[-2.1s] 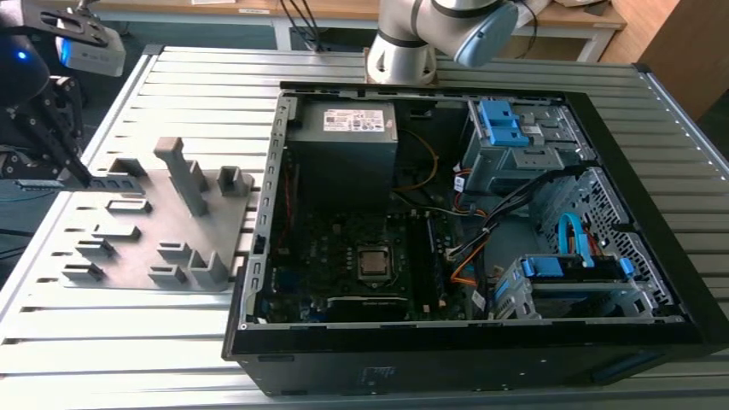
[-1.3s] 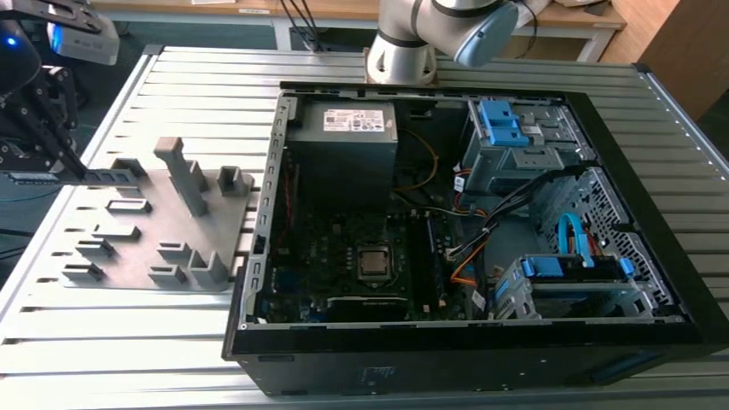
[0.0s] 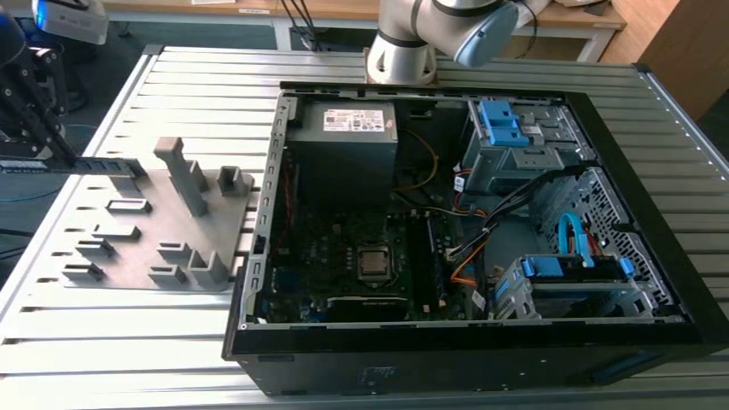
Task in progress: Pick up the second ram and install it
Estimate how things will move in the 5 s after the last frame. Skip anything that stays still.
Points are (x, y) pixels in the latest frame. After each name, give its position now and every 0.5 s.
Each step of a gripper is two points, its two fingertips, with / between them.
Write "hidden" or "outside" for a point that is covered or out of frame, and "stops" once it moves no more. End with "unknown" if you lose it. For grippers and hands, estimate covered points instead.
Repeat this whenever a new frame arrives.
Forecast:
blue RAM stick: (63, 166) (60, 163) (57, 160) (56, 157) (54, 155) (52, 154) (51, 152) (49, 150) (47, 148) (45, 145) (42, 140)
gripper: (64, 161)/(63, 164) (61, 157)/(60, 160) (59, 155)/(57, 157) (58, 153)/(56, 156) (56, 151)/(54, 154) (55, 149)/(53, 152) (53, 148)/(52, 150) (52, 146)/(50, 149) (50, 143)/(48, 146) (47, 140)/(45, 143) (43, 135)/(41, 138)

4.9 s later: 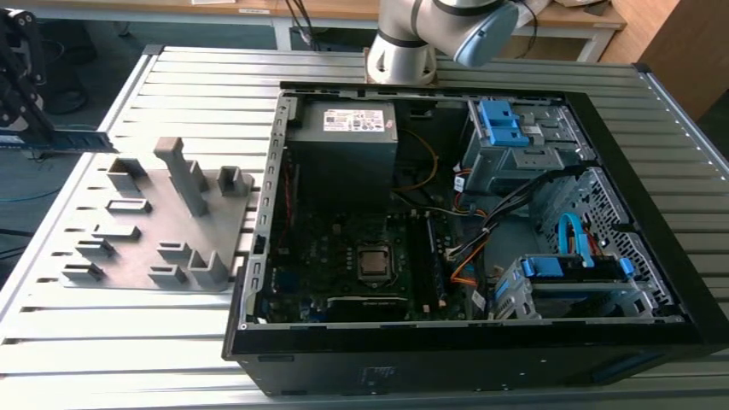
blue RAM stick: (42, 141) (40, 137) (37, 133) (35, 129) (34, 124) (32, 118) (30, 113) (29, 107) (28, 101) (27, 95) (26, 89)
gripper: (44, 136)/(42, 139) (41, 132)/(39, 135) (38, 129)/(36, 132) (34, 124)/(32, 127) (30, 119)/(28, 122) (25, 113)/(22, 116) (19, 106)/(17, 109) (14, 100)/(12, 103) (10, 95)/(8, 98) (5, 89)/(3, 92) outside

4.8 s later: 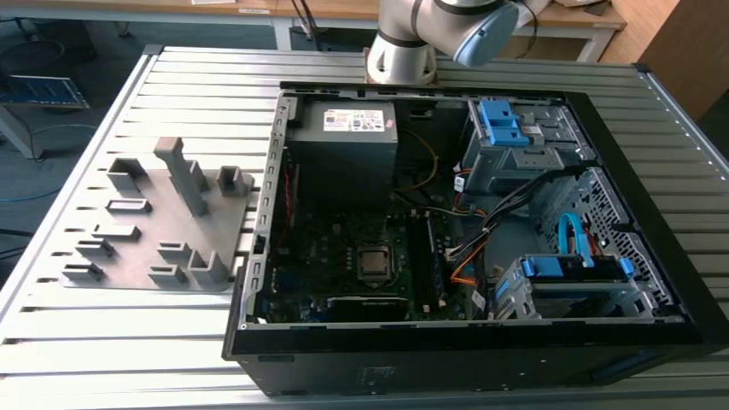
blue RAM stick: (26, 91) (25, 85) (25, 78) (24, 71) (22, 65) (21, 57) (19, 50) (18, 42) (16, 33) (14, 26) (13, 19)
gripper: (2, 85)/outside outside outside outside outside outside outside outside outside outside outside

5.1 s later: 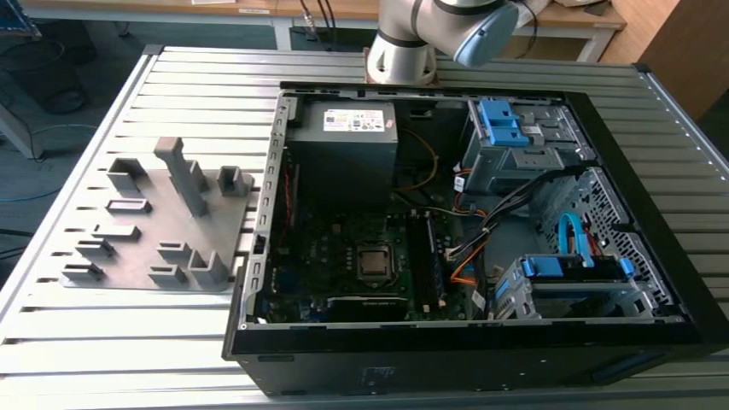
blue RAM stick: (13, 18) (10, 14) (8, 9) (5, 4) hidden hidden hidden hidden hidden hidden hidden

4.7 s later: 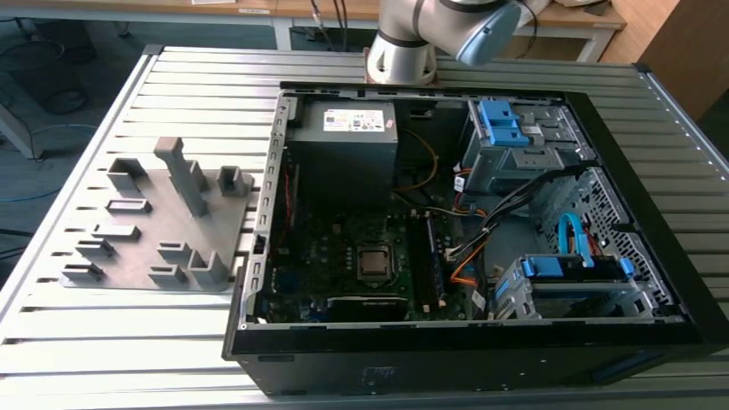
blue RAM stick: hidden hidden hidden (68, 6) (75, 17) (81, 28) (87, 39) (92, 50) (98, 61) (104, 71) (110, 81)
gripper: outside outside outside outside/(72, 1) (82, 11)/(80, 14) (89, 24)/(87, 26) (96, 35)/(94, 38) (102, 46)/(100, 49) (108, 57)/(106, 60) (114, 67)/(112, 70) (120, 77)/(119, 80)

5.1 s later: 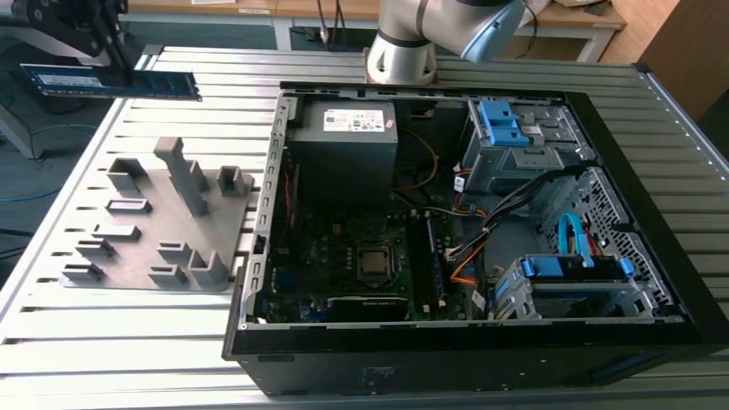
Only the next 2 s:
blue RAM stick: (112, 83) (119, 92) (132, 100) (150, 109) (169, 117)
gripper: (122, 79)/(120, 82) (129, 88)/(128, 91) (137, 97)/(135, 100) (148, 105)/(147, 108) (172, 113)/(171, 116)

